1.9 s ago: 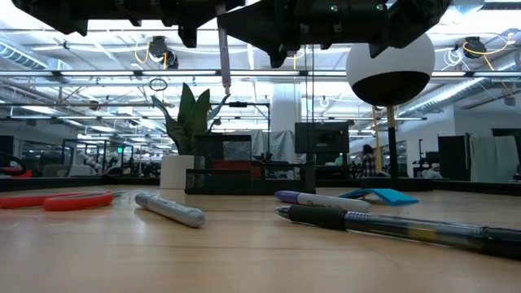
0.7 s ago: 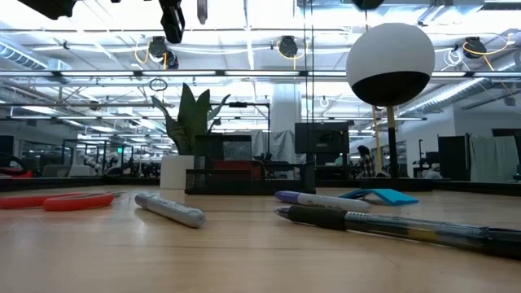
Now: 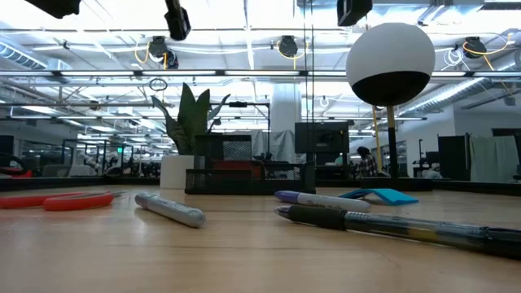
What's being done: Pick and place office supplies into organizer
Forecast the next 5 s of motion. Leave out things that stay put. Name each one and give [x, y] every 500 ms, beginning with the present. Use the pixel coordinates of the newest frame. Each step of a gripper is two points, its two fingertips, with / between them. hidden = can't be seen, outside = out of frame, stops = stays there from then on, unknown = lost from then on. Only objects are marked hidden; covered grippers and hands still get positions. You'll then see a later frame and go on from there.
pink pen: hidden hidden hidden hidden hidden hidden [264, 32] [257, 58] [244, 82] [240, 124] [231, 153]
robot's right gripper: outside outside outside outside outside outside [252, 9]/[253, 9] [253, 42]/[253, 43] [239, 71]/[239, 71] [233, 106]/[233, 106] [233, 135]/[233, 135]

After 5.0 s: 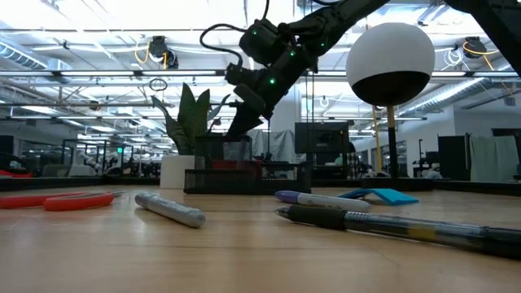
gray Sharpie marker: [168, 209] [168, 209] [168, 209] [168, 209] [168, 209] [168, 209] [168, 209] [168, 209] [168, 209] [167, 204] [166, 199]
robot's left gripper: outside outside outside outside outside outside [161, 37]/[126, 25] [173, 91]/[141, 86] [183, 124]/[149, 122] [169, 181]/[134, 187] [152, 202]/[126, 208]
robot's right gripper: [233, 135]/[233, 135] [232, 135]/[234, 135] [231, 91]/[233, 93] [220, 56]/[221, 61] [227, 46]/[227, 51] [247, 46]/[246, 50] [267, 60]/[268, 61] [300, 44]/[301, 46] [325, 33]/[323, 38] [326, 29]/[324, 34] [327, 27]/[325, 32]

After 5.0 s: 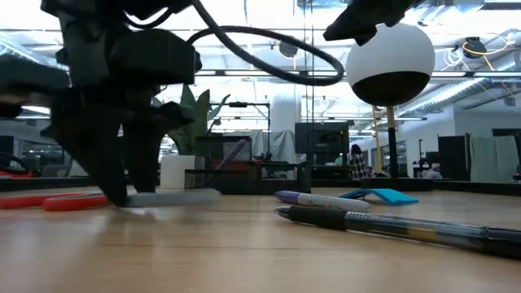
gray Sharpie marker: [166, 199] [184, 204] [191, 193] [203, 143] [214, 92] hidden hidden hidden [227, 2] [228, 3] [233, 5]
robot's left gripper: [152, 202]/[126, 208] [159, 213]/[144, 217] [171, 200]/[165, 202] [192, 163]/[189, 165] [198, 96]/[197, 97] [202, 66]/[203, 66] [221, 28]/[222, 28] outside outside outside outside
robot's right gripper: [327, 27]/[325, 32] [326, 26]/[324, 31] [325, 25]/[323, 30] [322, 29]/[320, 32] [312, 21]/[312, 24] outside outside outside outside outside outside

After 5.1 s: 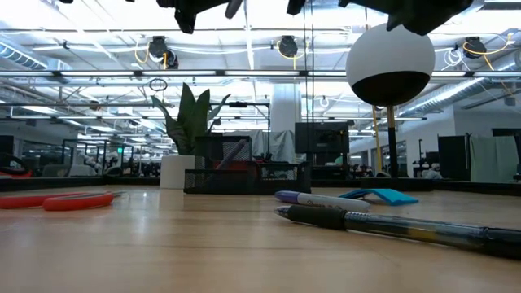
gray Sharpie marker: [234, 5] [235, 5] [241, 8] [263, 24] [271, 56] [270, 68] [260, 97] [249, 126] [241, 149] [240, 153] [239, 155]
robot's left gripper: outside outside outside outside [204, 3]/outside [213, 17]/[215, 3] outside outside outside outside [199, 4]/outside
robot's right gripper: outside outside outside outside [262, 37]/[262, 38] [262, 47]/[262, 47] [243, 78]/[244, 78] [237, 97]/[237, 98] [236, 95]/[238, 97] [245, 66]/[246, 69] [258, 42]/[259, 48]

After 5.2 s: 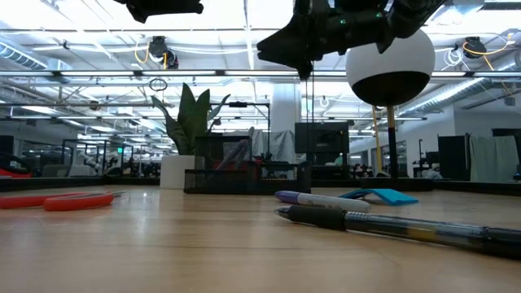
purple-capped Sharpie marker: [322, 202] [322, 202] [322, 202] [322, 202] [322, 202] [322, 202] [322, 202] [322, 202] [322, 202] [322, 202] [314, 176]
robot's left gripper: [202, 2]/outside outside outside outside outside stops
robot's right gripper: [259, 45]/[259, 52] [256, 35]/[258, 45] [298, 39]/[304, 47] [331, 90]/[339, 92] [338, 127]/[348, 127] [322, 149]/[332, 149] [297, 143]/[309, 146] [261, 132]/[270, 137] [277, 137]/[285, 141] [314, 170]/[321, 171] [354, 219]/[359, 216]

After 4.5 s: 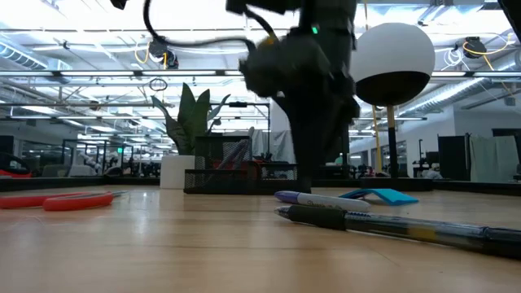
purple-capped Sharpie marker: [322, 202] [314, 176] [305, 151] [292, 118] [265, 58] [242, 10] [241, 9] [240, 8] [239, 8] [238, 6] hidden
robot's right gripper: [314, 170]/[321, 171] [354, 219]/[359, 216] [360, 220]/[360, 220] [301, 106]/[302, 107] [239, 11]/[239, 13] outside outside outside outside outside outside

